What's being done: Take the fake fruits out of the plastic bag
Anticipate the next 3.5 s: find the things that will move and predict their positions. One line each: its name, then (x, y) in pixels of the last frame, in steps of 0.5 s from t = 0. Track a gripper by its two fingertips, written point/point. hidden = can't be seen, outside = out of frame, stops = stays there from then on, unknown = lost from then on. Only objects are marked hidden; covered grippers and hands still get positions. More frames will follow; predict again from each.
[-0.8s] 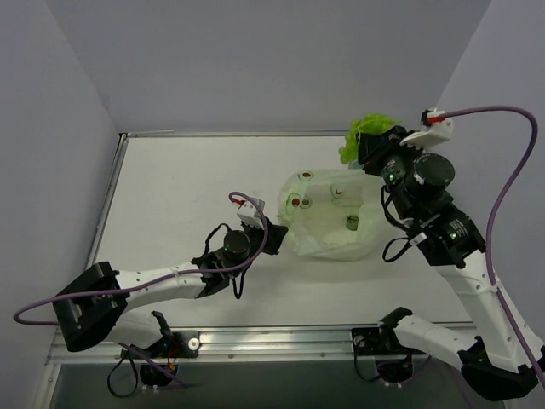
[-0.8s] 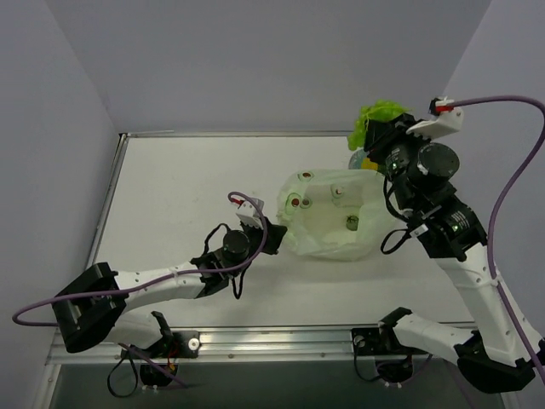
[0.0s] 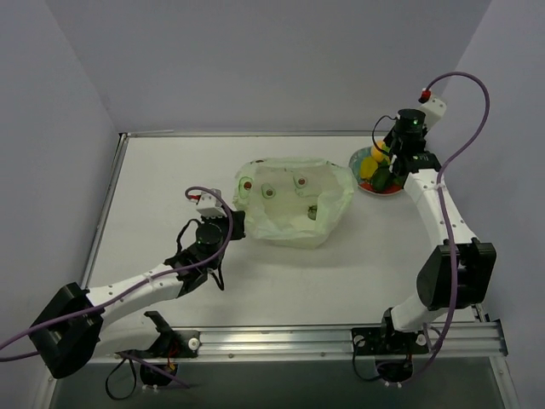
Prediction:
green fake grape bunch: hidden (387, 155) (387, 158) (386, 162) (387, 166) (393, 165) stops
pale green plastic bag with avocado print: (293, 202) (299, 199) (303, 198) (305, 198) (311, 200) (321, 206) stops
robot's left gripper: (245, 210)/(245, 210) (252, 215)/(252, 215) (256, 217)/(256, 217) (257, 218)/(257, 218) (268, 226)/(268, 226) (296, 245)/(296, 245) (284, 234)/(309, 248) (228, 232)/(253, 251)
robot's right gripper: (397, 133)/(398, 133) (386, 141)/(387, 142) (383, 151)/(385, 153) (379, 150)/(391, 164) (396, 151)/(413, 172) (405, 195)/(424, 215) (408, 211)/(428, 230) (404, 217)/(424, 235)

